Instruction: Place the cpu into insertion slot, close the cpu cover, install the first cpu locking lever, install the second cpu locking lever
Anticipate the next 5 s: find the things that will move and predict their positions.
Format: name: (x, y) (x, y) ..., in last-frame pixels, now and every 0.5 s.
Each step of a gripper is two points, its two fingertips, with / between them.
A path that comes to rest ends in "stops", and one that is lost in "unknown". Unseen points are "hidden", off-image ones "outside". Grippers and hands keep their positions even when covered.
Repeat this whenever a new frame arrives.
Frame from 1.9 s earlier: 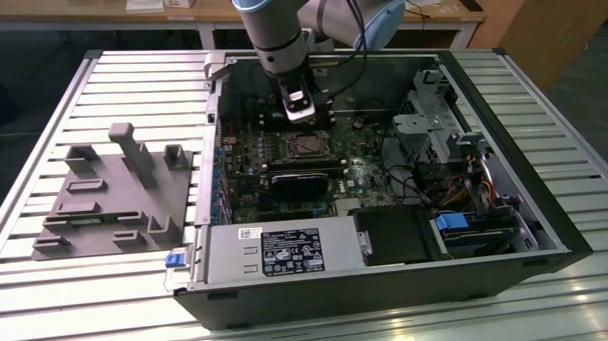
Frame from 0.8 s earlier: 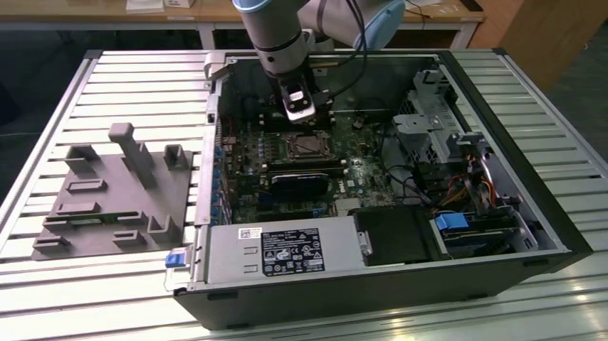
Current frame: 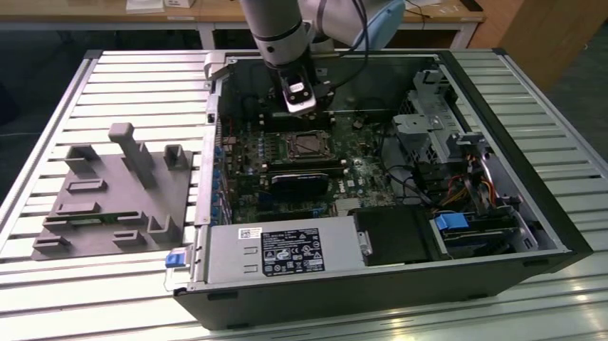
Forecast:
gripper: (311, 128)/(311, 128) (311, 126)/(311, 126) (311, 126)/(311, 126) (307, 128)/(307, 128) (305, 129)/(304, 129) (304, 131)/(304, 131) (305, 134)/(305, 134) (306, 138)/(306, 138) (306, 141)/(306, 141) stops

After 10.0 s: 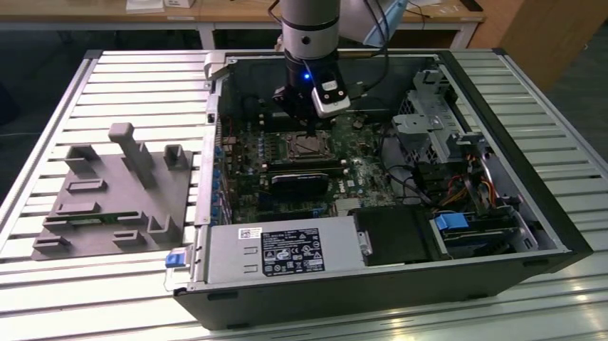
gripper: (312, 137)/(312, 137) (312, 137)/(312, 137) (312, 137)/(312, 137) (313, 139)/(313, 139) (313, 143)/(313, 143) (314, 146)/(314, 146) (314, 150)/(314, 150) (314, 152)/(314, 152) (312, 153)/(311, 153) (307, 156)/(306, 156) (305, 159)/(305, 159)

